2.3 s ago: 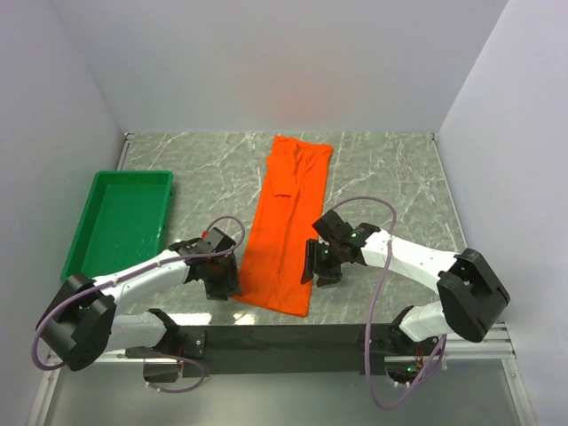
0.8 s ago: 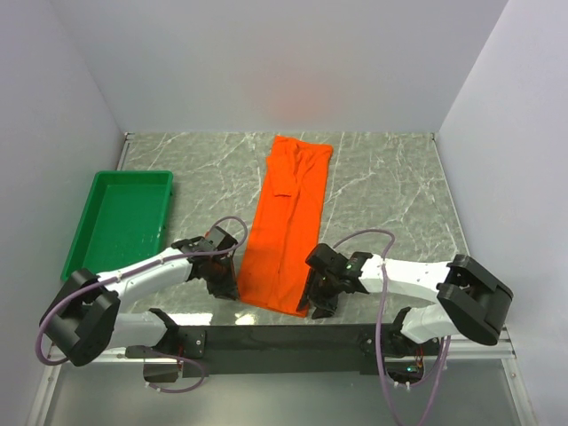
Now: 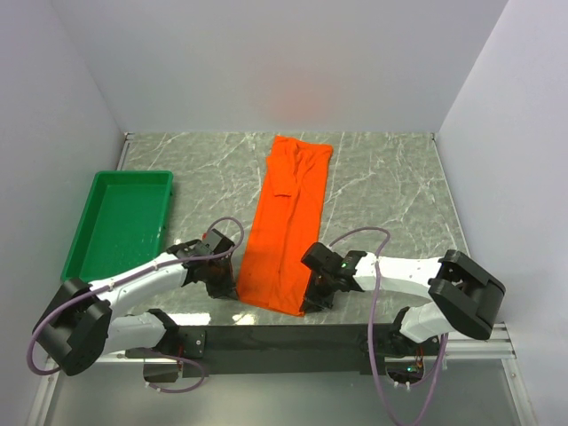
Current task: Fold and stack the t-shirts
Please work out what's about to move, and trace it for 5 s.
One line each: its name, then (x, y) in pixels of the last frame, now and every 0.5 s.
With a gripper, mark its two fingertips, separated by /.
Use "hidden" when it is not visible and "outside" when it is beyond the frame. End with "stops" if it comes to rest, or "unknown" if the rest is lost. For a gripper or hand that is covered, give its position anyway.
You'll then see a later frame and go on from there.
orange t-shirt: (285, 226) (284, 226) (284, 238) (285, 230) (286, 217) (286, 212) stops
robot's left gripper: (238, 297)/(238, 297) (241, 299)/(241, 299) (247, 325)/(247, 325) (251, 276)/(251, 276) (251, 240)/(251, 240) (253, 225)/(253, 225) (255, 223)/(255, 223) (254, 224)/(254, 224) (242, 221)/(263, 210) (261, 245)/(263, 245) (263, 254)/(263, 254)
robot's right gripper: (301, 310)/(302, 310) (298, 306)/(298, 306) (308, 319)/(308, 319) (312, 283)/(312, 283) (310, 237)/(310, 237) (316, 229)/(316, 229) (315, 228)/(315, 228) (315, 228)/(315, 228) (308, 211)/(318, 213) (287, 230)/(291, 230) (284, 226)/(288, 227)

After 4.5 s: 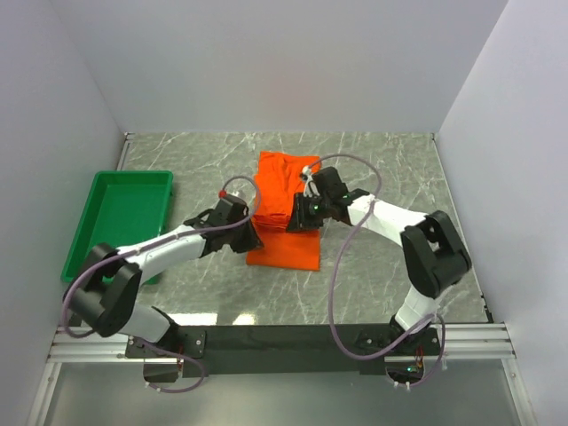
orange t-shirt: (286, 212) (287, 209) (286, 210) (286, 210) (286, 210) (286, 210) (286, 210) (286, 211) (285, 216) (282, 224) (282, 224)
robot's left gripper: (261, 246)/(263, 245) (263, 254)/(263, 254) (261, 254)/(262, 254) (260, 212)/(262, 211) (255, 212)/(260, 209) (259, 240)/(264, 238) (257, 258)/(257, 258) (255, 259)/(255, 259) (263, 271)/(263, 271) (240, 280)/(261, 266) (243, 283)/(260, 274)
robot's right gripper: (287, 230)/(291, 230) (284, 226)/(288, 226) (302, 200)/(306, 201) (301, 205)/(304, 207) (311, 213)/(313, 216) (285, 245)/(285, 245) (279, 262)/(279, 262) (310, 260)/(310, 260) (322, 262)/(322, 262) (335, 247)/(348, 251) (332, 260)/(347, 263)

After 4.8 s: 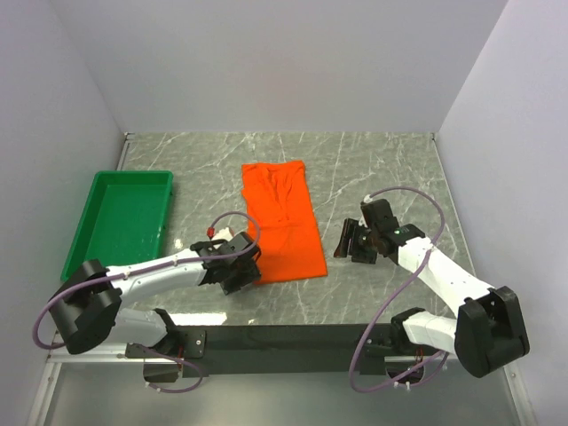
orange t-shirt: (282, 224) (282, 224) (282, 224) (282, 224) (282, 224) (282, 224) (281, 225) (284, 251) (284, 255) (282, 249) (281, 244)
robot's left gripper: (240, 287)/(258, 278) (245, 286)/(261, 279) (255, 283)/(260, 281) (260, 281)/(260, 281) (260, 282)/(260, 282) (260, 282)/(260, 282) (258, 281)/(258, 281) (265, 300)/(265, 300) (270, 313)/(270, 313) (250, 261)/(250, 261) (244, 239)/(244, 239)
robot's right gripper: (335, 255)/(350, 259) (330, 264)/(346, 267) (325, 270)/(340, 273) (323, 274)/(337, 277) (318, 271)/(330, 273) (317, 273)/(324, 274) (321, 273)/(321, 273) (334, 278)/(334, 278) (340, 282)/(340, 282) (317, 240)/(317, 240) (310, 218)/(310, 218)

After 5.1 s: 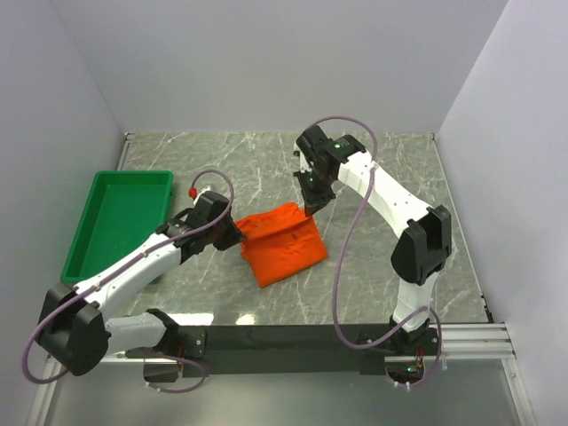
orange t-shirt: (280, 243) (279, 241) (279, 239) (279, 239) (277, 237) (272, 230) stops
robot's left gripper: (244, 237)/(244, 237) (239, 233)/(239, 233) (230, 233)/(244, 224) (240, 225)/(249, 221) (243, 221)/(246, 219) (236, 212)/(253, 201) (257, 264)/(257, 264) (253, 271)/(253, 271) (263, 252)/(263, 252) (247, 269)/(247, 269) (216, 236)/(237, 219)
robot's right gripper: (309, 214)/(309, 214) (300, 212)/(300, 212) (296, 202)/(304, 201) (291, 204)/(296, 203) (283, 206)/(286, 206) (292, 191)/(294, 193) (268, 237)/(269, 238) (271, 250)/(271, 250) (289, 234)/(289, 234) (304, 248)/(304, 248) (308, 215)/(316, 217)

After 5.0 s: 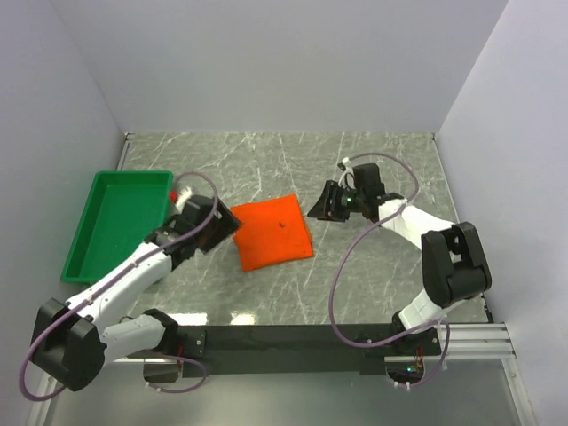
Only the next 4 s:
orange t-shirt: (272, 232) (272, 232) (295, 225) (359, 206) (401, 199) (412, 196) stops
robot's left gripper: (220, 239)/(240, 223) (173, 214)/(199, 199) (159, 217)/(187, 201) (151, 214)/(178, 197) (151, 217)/(176, 199) (152, 218)/(177, 200) (146, 214)/(171, 196) (90, 215)/(119, 190) (84, 256)/(110, 233)
robot's right gripper: (308, 215)/(316, 217) (296, 227)/(307, 227) (302, 226)/(302, 226) (385, 201)/(385, 201) (426, 194)/(426, 194) (436, 192)/(445, 191) (444, 163)/(469, 172) (457, 156)/(489, 178) (460, 230)/(488, 245)

